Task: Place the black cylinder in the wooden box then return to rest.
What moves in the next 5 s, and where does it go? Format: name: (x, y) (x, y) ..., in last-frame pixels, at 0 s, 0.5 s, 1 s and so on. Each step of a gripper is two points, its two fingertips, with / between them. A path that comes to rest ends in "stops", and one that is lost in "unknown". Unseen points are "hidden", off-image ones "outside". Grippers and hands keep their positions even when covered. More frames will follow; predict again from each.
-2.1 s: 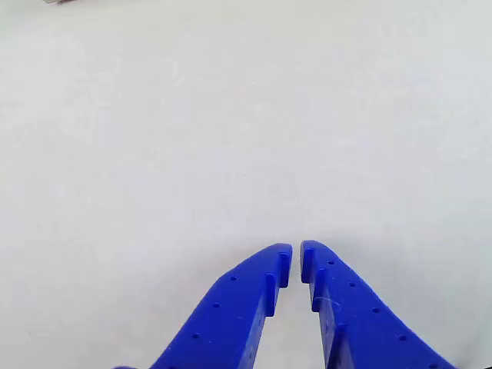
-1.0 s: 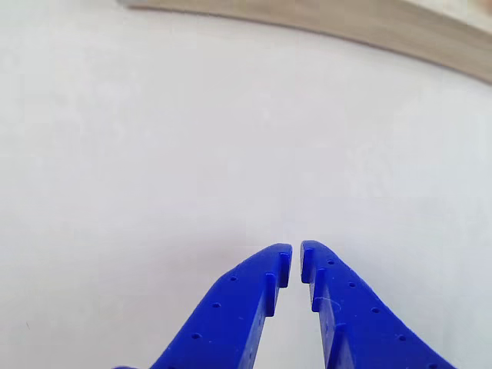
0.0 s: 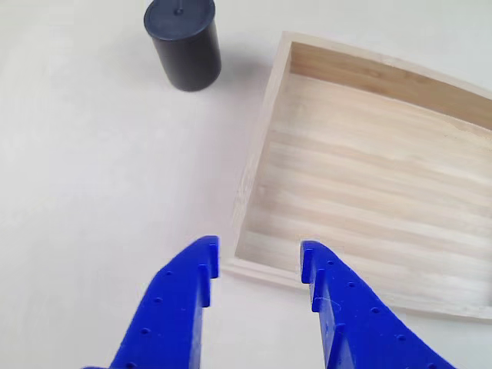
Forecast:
black cylinder: (184, 42) (188, 105) (189, 137) (189, 169) (190, 201) (232, 224) (230, 227) (218, 232) (217, 242) (228, 250) (239, 258)
blue gripper: (214, 238)/(306, 243) (147, 238)/(306, 243) (139, 239)/(306, 243) (131, 239)/(306, 243) (124, 240)/(306, 243) (124, 240)/(306, 243) (124, 240)/(306, 243) (124, 240)/(306, 243) (134, 239)/(306, 243) (150, 238)/(307, 243) (167, 238)/(307, 243)

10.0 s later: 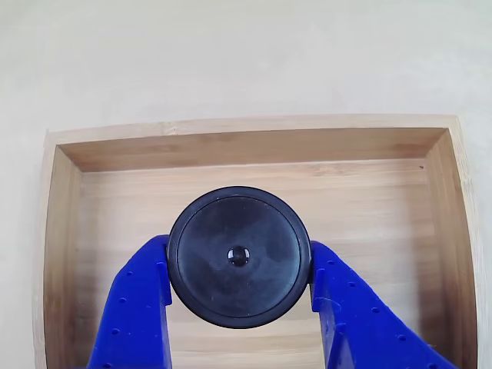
black cylinder: (239, 258) (239, 258) (236, 258) (223, 254) (224, 231) (234, 245) (280, 224) (320, 150) (309, 94) (289, 51) (269, 8)
blue gripper: (167, 238)/(307, 243) (167, 238)/(307, 243) (161, 238)/(307, 243) (138, 238)/(306, 243) (135, 238)/(306, 243) (135, 238)/(306, 243) (135, 238)/(306, 243) (135, 238)/(306, 243) (170, 240)/(306, 243) (228, 243)/(306, 243) (287, 246)/(306, 243)

